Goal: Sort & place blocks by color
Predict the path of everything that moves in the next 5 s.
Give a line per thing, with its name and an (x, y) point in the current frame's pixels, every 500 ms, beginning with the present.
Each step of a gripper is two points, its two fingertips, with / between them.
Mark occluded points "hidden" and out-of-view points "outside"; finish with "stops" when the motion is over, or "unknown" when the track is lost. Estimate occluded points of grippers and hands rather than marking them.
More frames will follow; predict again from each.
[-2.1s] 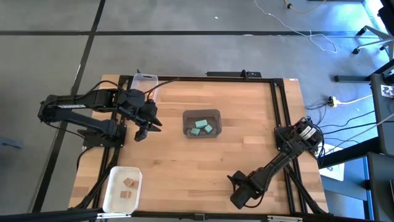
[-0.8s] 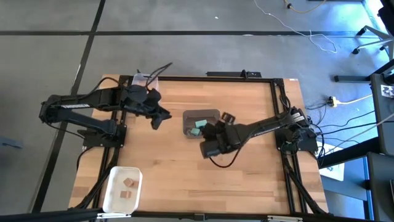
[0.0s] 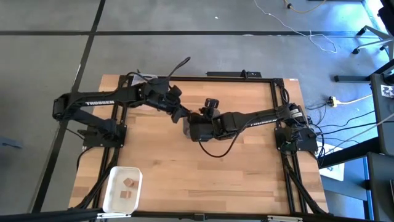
orange block: (193, 112) (193, 111) (193, 110) (193, 109) (183, 96) hidden hidden hidden (139, 92) hidden (139, 91)
robot's left gripper: (190, 112)/(192, 114) (192, 110)/(193, 112) (193, 109)/(194, 110) (193, 107)/(194, 108) (183, 94)/(184, 95) (154, 84)/(156, 85) (139, 83)/(141, 83) (140, 87)/(143, 87) (141, 87)/(144, 88) (146, 84)/(148, 85) (134, 93)/(134, 93)
robot's right gripper: (198, 115)/(200, 109) (195, 115)/(197, 109) (195, 114)/(196, 108) (193, 115)/(196, 107) (195, 115)/(197, 106) (214, 109)/(217, 99) (222, 108)/(226, 97) (222, 110)/(225, 100) (222, 110)/(225, 100) (223, 111)/(224, 102) (230, 98)/(230, 97)

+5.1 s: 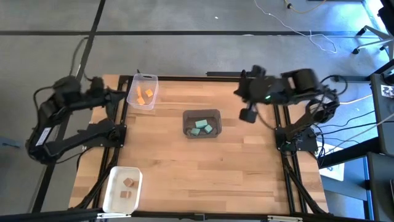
robot's left gripper: (129, 93)/(129, 93) (119, 100)/(119, 100) (134, 103)/(134, 103) (151, 104)/(151, 104) (149, 115)/(149, 115) (153, 112)/(153, 112) (156, 100)/(156, 100) (159, 107)/(159, 107) (158, 109)/(158, 109) (158, 115)/(158, 115) (158, 115)/(158, 115)
robot's right gripper: (234, 94)/(234, 94) (258, 92)/(258, 92) (265, 102)/(265, 102) (266, 105)/(266, 105) (266, 106)/(266, 106) (262, 108)/(262, 108) (257, 115)/(257, 115) (258, 115)/(258, 115) (256, 121)/(256, 121) (250, 131)/(250, 131) (252, 133)/(252, 133)

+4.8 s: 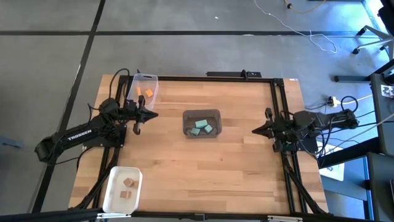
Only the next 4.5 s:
robot's left gripper: (158, 115)/(158, 115) (158, 117)/(158, 117) (158, 119)/(158, 119) (157, 126)/(157, 126) (158, 125)/(158, 125) (158, 112)/(158, 112) stops

